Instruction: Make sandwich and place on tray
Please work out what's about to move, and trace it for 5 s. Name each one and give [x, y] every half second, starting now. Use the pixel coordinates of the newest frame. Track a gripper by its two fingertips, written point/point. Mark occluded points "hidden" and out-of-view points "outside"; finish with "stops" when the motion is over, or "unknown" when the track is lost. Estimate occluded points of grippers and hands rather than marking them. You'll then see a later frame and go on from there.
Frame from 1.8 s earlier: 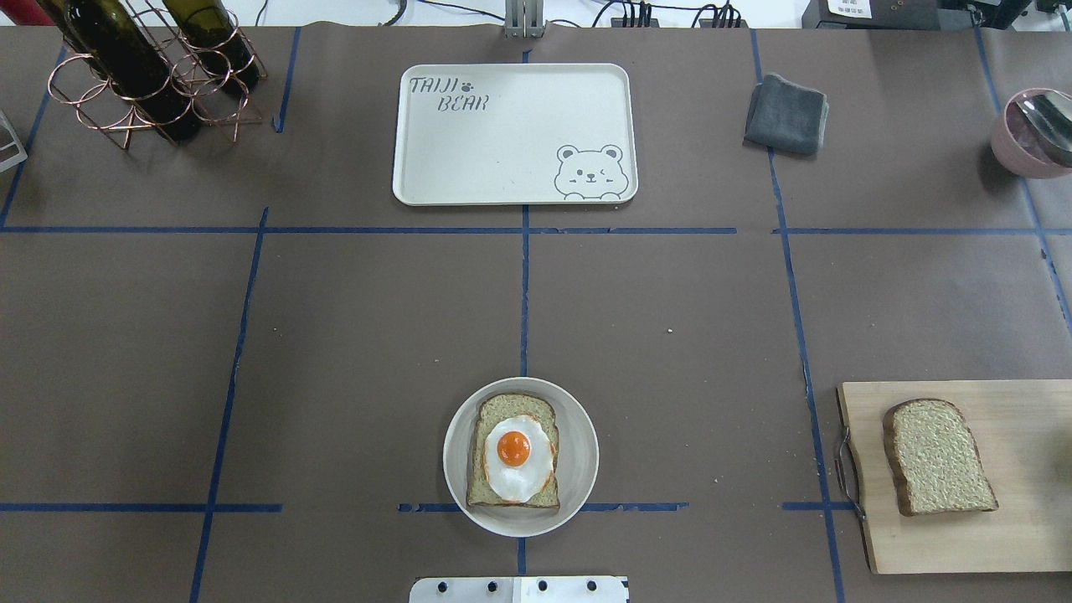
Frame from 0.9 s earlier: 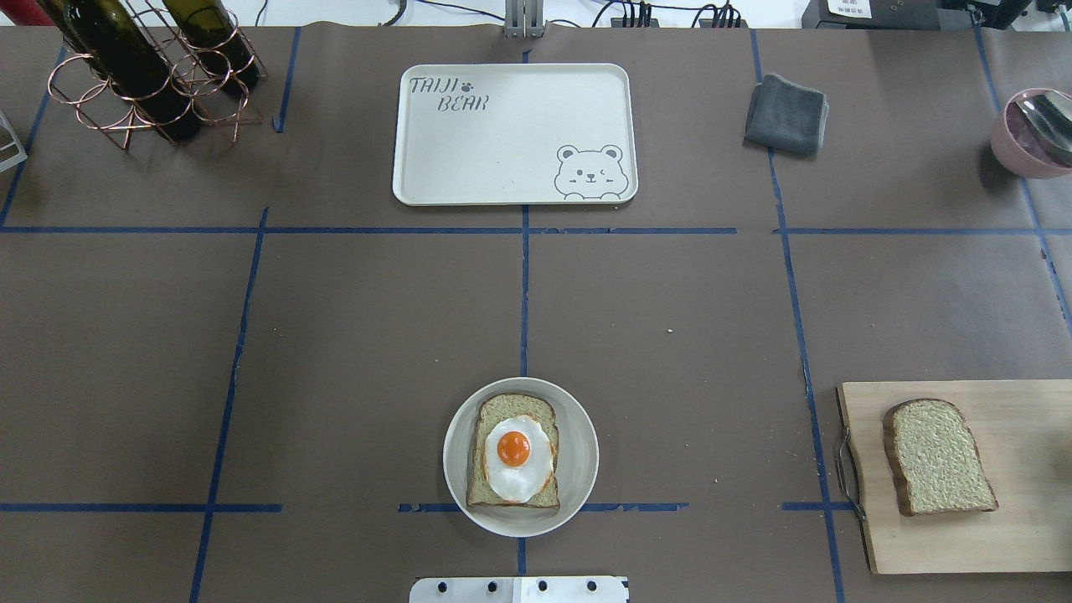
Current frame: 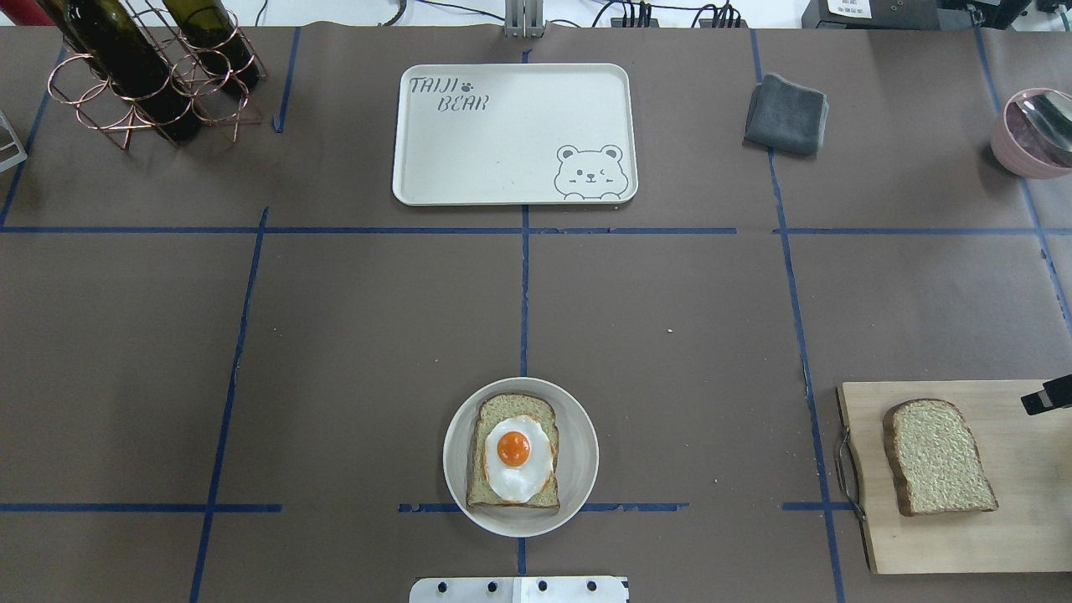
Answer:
plain bread slice: [938, 457] [938, 457] [938, 457] [938, 457] [938, 457] [938, 457] [935, 456] [903, 453] [776, 450] [649, 447] [538, 456]
robot's right gripper: [1027, 406]/outside [978, 435]/[1030, 432] [956, 452]/[1005, 453] [957, 455]/[1002, 456] [960, 455]/[987, 456] [958, 458]/[985, 459] [968, 460]/[972, 460] [957, 455]/[960, 455] [879, 421]/[881, 421] [706, 407]/[707, 408] [582, 461]/[584, 462]

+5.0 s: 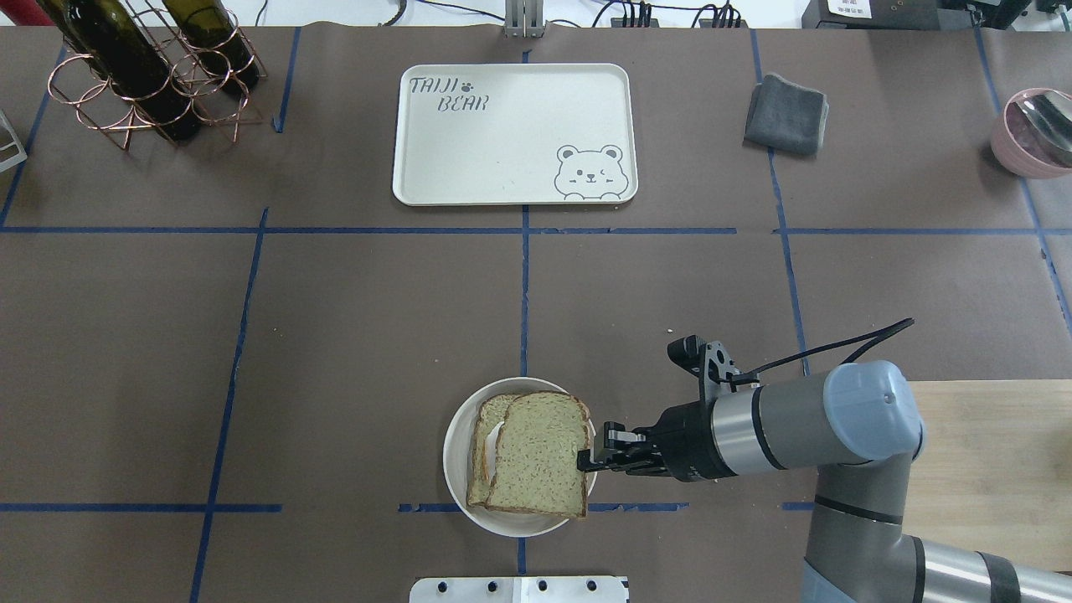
plain bread slice: [539, 456] [518, 459] stops
robot's left gripper: outside outside outside outside outside [130, 316]/[178, 315] [313, 416]/[356, 403] [407, 445]/[433, 434] [428, 465]/[452, 456] [436, 478]/[457, 471] [443, 477]/[458, 472]
robot's right gripper: [586, 460]/[588, 460] [559, 467]/[561, 468] [553, 463]/[554, 463] [551, 457]/[562, 460] [569, 432]/[608, 448] [684, 366]/[731, 393] [763, 354]/[810, 375] [786, 350]/[833, 370] stops

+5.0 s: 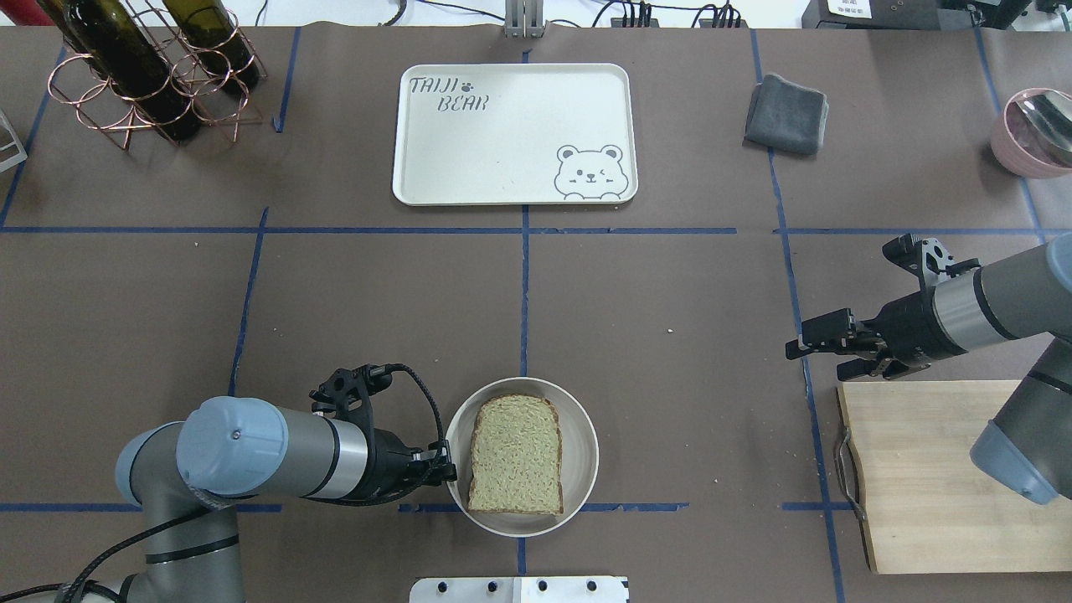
plain bread slice: [516, 456] [516, 456] [516, 456] [517, 454] [533, 445] [564, 384] [581, 292] [558, 181] [527, 129] [521, 124] [519, 126]
round white plate: [521, 456] [521, 456] [521, 456] [522, 456] [535, 449] [565, 389] [580, 297] [555, 189] [522, 139] stops
bread slice with fried egg: [514, 452] [514, 452] [514, 452] [516, 452] [529, 444] [558, 386] [574, 297] [550, 191] [519, 140] stops
robot's left gripper: [442, 478]/[458, 472] [448, 476]/[460, 472] [450, 476]/[460, 473] [457, 476]/[466, 473] [467, 471]/[470, 470] [514, 441]/[517, 439] [536, 350]/[539, 347] [528, 241]/[530, 237] [505, 194]/[506, 191] [499, 187]/[500, 184] [495, 191]/[503, 172]

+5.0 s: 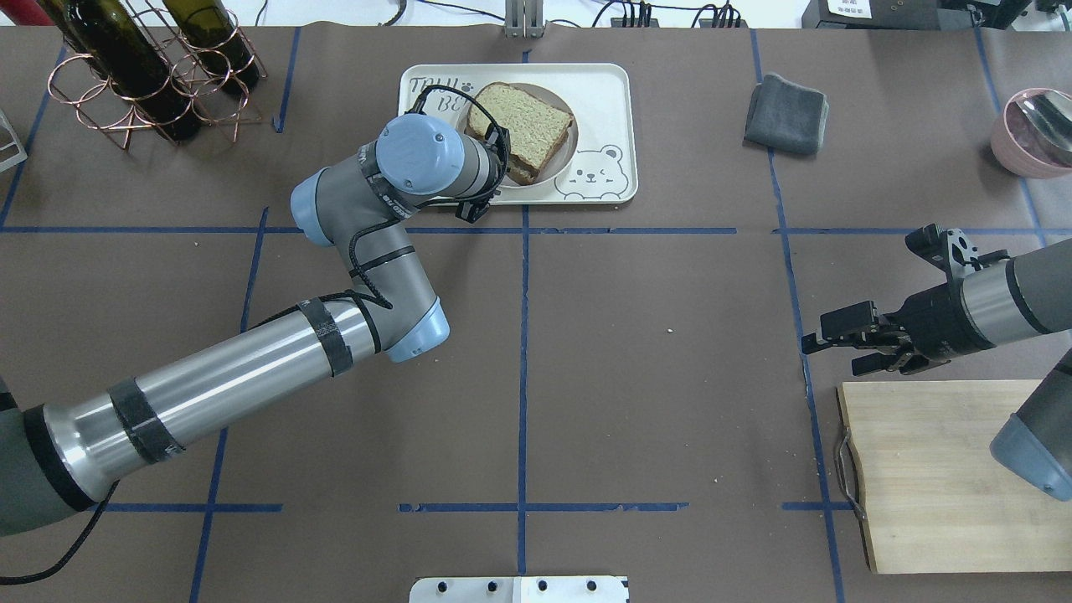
robot's left gripper: [496, 191]/[503, 173] [472, 206]/[480, 190] [383, 262]/[398, 250] [212, 289]/[237, 293] [3, 267]/[29, 279] outside outside outside outside outside outside
robot's right gripper: [804, 348]/[850, 368] [810, 342]/[856, 364] [860, 321]/[906, 339] [968, 293]/[1020, 296] outside outside outside outside outside outside outside

